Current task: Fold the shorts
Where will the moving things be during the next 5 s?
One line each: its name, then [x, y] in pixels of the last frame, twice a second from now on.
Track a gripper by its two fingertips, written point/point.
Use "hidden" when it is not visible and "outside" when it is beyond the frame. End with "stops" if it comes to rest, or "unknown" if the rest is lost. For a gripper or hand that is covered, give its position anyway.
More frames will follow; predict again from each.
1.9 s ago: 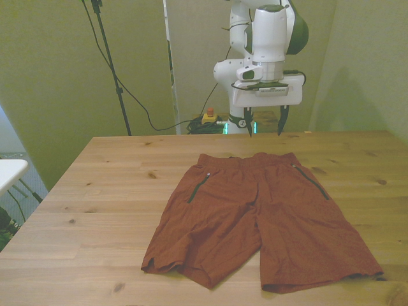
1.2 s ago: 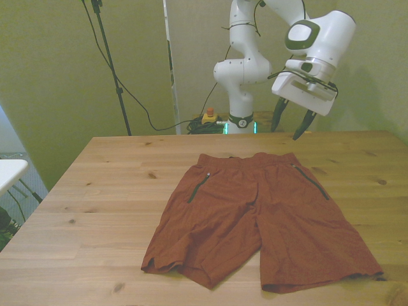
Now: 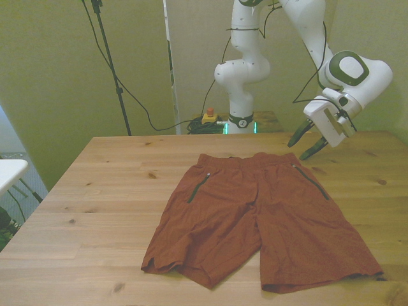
rust-red shorts: [258, 222] [258, 222] [258, 222] [258, 222] [258, 221] [256, 216] [251, 213] [244, 213] [238, 214] [233, 214] [232, 214]
gripper: [290, 145]/[302, 157] [280, 148]/[292, 161] [282, 151]/[292, 162] [285, 157]/[290, 162] [292, 152]/[292, 152] [262, 130]/[262, 130] [248, 123]/[248, 123] [231, 130]/[231, 130] [219, 140]/[219, 140] [206, 151]/[206, 151] [197, 156]/[203, 155]

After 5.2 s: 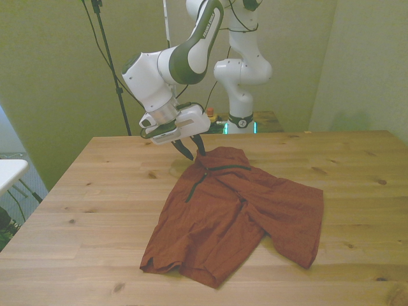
gripper: [193, 157]/[201, 155] [193, 130]/[214, 124] [253, 144]/[278, 143] [279, 153]/[294, 157] [289, 163]/[300, 170] [289, 176]/[301, 181] [281, 185]/[296, 190] [280, 187]/[295, 193] [283, 191]/[292, 194] [286, 194]/[289, 195] [289, 191]/[289, 191]

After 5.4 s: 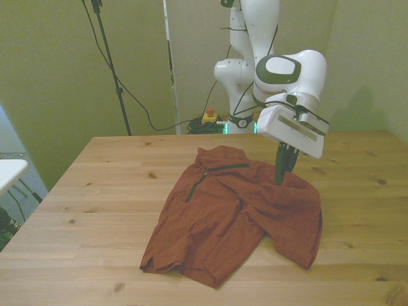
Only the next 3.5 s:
rust-red shorts: [233, 212] [226, 214] [213, 217] [207, 217] [203, 219] [200, 222] stops
gripper: [280, 183]/[280, 183] [249, 175]/[249, 175] [216, 167]/[216, 167] [184, 166]/[184, 166] [152, 179]/[152, 179] [157, 194]/[157, 194] [144, 189]/[153, 189] [149, 184]/[171, 181]

